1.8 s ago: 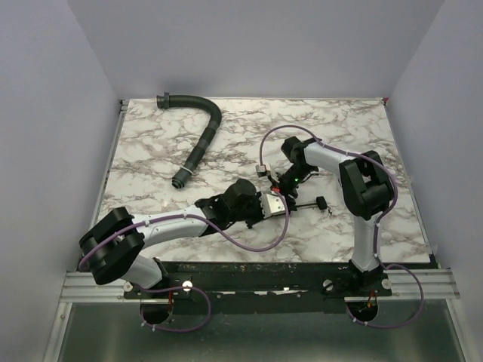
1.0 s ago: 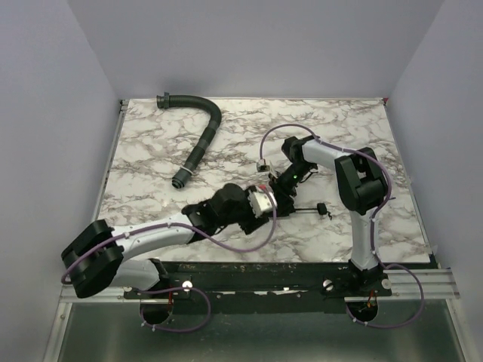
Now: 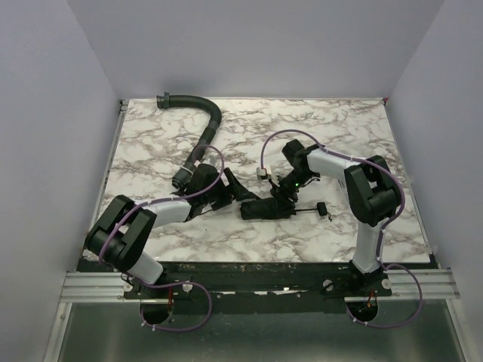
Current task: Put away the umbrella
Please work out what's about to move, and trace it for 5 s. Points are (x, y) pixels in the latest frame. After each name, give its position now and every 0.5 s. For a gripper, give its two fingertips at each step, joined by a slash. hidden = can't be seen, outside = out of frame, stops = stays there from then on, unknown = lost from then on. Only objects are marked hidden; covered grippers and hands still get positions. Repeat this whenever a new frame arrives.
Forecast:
robot's left gripper: (233, 200)/(248, 191) (243, 207)/(253, 194) (243, 200)/(249, 185) (241, 193)/(245, 179) (241, 187)/(243, 181) (238, 185)/(238, 185) (249, 185)/(249, 185) (259, 193)/(259, 193) (262, 205)/(263, 205) (249, 220)/(254, 210) (219, 198)/(240, 202)

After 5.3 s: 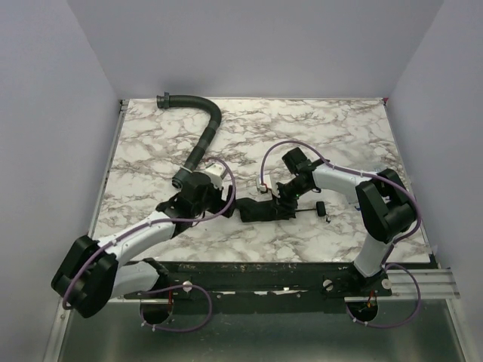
black folding umbrella: (275, 210) (275, 210) (275, 210) (275, 210) (275, 210) (275, 210) (274, 209) (272, 206) (271, 202) (272, 204) (274, 207)
robot's left gripper: (219, 194)/(238, 203) (236, 188)/(248, 188) (239, 198)/(246, 197) (241, 203)/(245, 202) (241, 205)/(241, 205) (251, 186)/(251, 186) (259, 192)/(259, 192) (263, 189)/(263, 189) (261, 190)/(261, 190) (261, 192)/(261, 192) (262, 196)/(262, 196)
robot's right gripper: (277, 219)/(275, 210) (277, 219)/(275, 210) (277, 219)/(275, 210) (277, 219)/(275, 210) (277, 219)/(275, 210) (277, 219)/(274, 210) (276, 219)/(274, 209) (270, 212)/(269, 203) (270, 210)/(269, 203) (269, 209)/(268, 203) (273, 215)/(273, 211)

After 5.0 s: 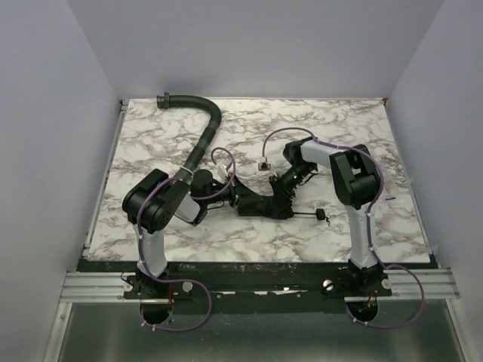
robot's left gripper: (262, 196)/(262, 196) (265, 201)/(265, 201) (264, 206)/(264, 206) (264, 208)/(264, 208) (264, 211)/(264, 211) (265, 213)/(265, 213) (268, 216)/(268, 216) (266, 216)/(266, 216) (264, 218)/(267, 219) (258, 225)/(263, 226) (242, 229)/(249, 231)

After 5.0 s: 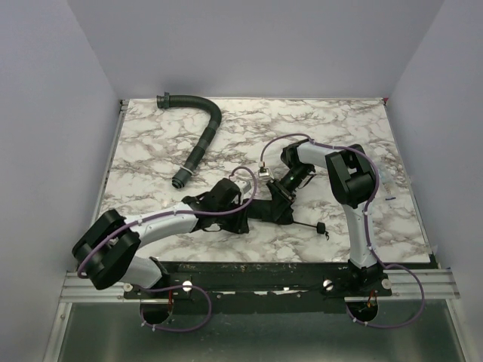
robot's left gripper: (243, 228)/(249, 230) (271, 221)/(271, 221) (266, 224)/(266, 224) (264, 222)/(264, 222) (265, 223)/(265, 223) (264, 225)/(264, 225) (272, 217)/(272, 217) (269, 219)/(269, 219) (247, 200)/(254, 203) (233, 206)/(247, 211) (226, 198)/(243, 199)
robot's right gripper: (274, 218)/(277, 217) (274, 218)/(277, 217) (274, 218)/(277, 217) (274, 218)/(277, 217) (274, 218)/(277, 217) (274, 218)/(277, 217) (274, 218)/(277, 217) (274, 218)/(277, 217) (276, 216)/(279, 212) (282, 202)/(286, 184) (301, 186)/(311, 164)

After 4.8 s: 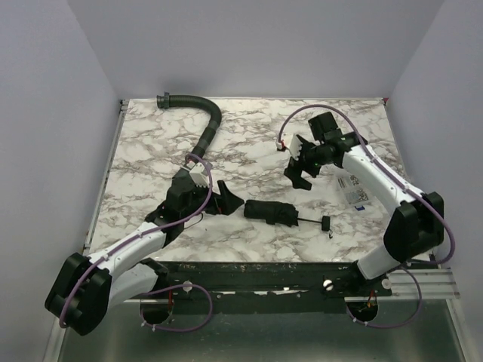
robot's left gripper: (226, 197)/(244, 200) (223, 198)/(237, 196) (233, 200)/(236, 199) (234, 204)/(237, 204) (236, 204)/(239, 204) (240, 204)/(242, 204) (253, 208)/(256, 208) (237, 196)/(241, 196) (195, 167)/(217, 182) (182, 184)/(207, 201) (178, 182)/(203, 199)
robot's right gripper: (294, 185)/(301, 162) (321, 181)/(335, 166) (339, 218)/(339, 217) (343, 228)/(343, 227) (338, 232)/(338, 231) (334, 228)/(334, 228) (305, 219)/(305, 219) (319, 215)/(321, 205) (288, 215)/(287, 191) (274, 218)/(278, 195) (275, 224)/(279, 204)

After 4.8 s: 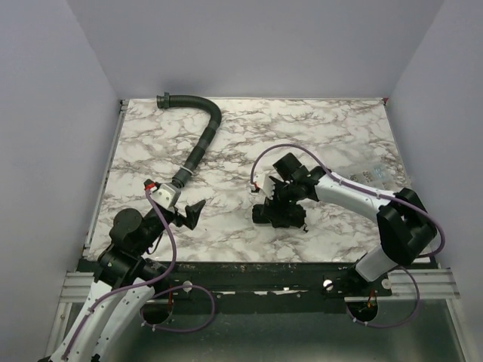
black folding umbrella: (279, 215) (275, 197) (270, 182) (268, 178) (265, 174) stops
robot's left gripper: (180, 183)/(204, 199) (178, 182)/(203, 199) (176, 181)/(202, 198) (175, 181)/(201, 197) (175, 181)/(201, 196) (171, 176)/(195, 181) (169, 176)/(194, 183) (172, 176)/(195, 183) stops
robot's right gripper: (273, 225)/(278, 201) (275, 219)/(279, 207) (265, 175)/(274, 173) (258, 168)/(275, 172) (284, 152)/(305, 149) (323, 151)/(348, 147) (339, 154)/(365, 155) (336, 166)/(362, 167) stops

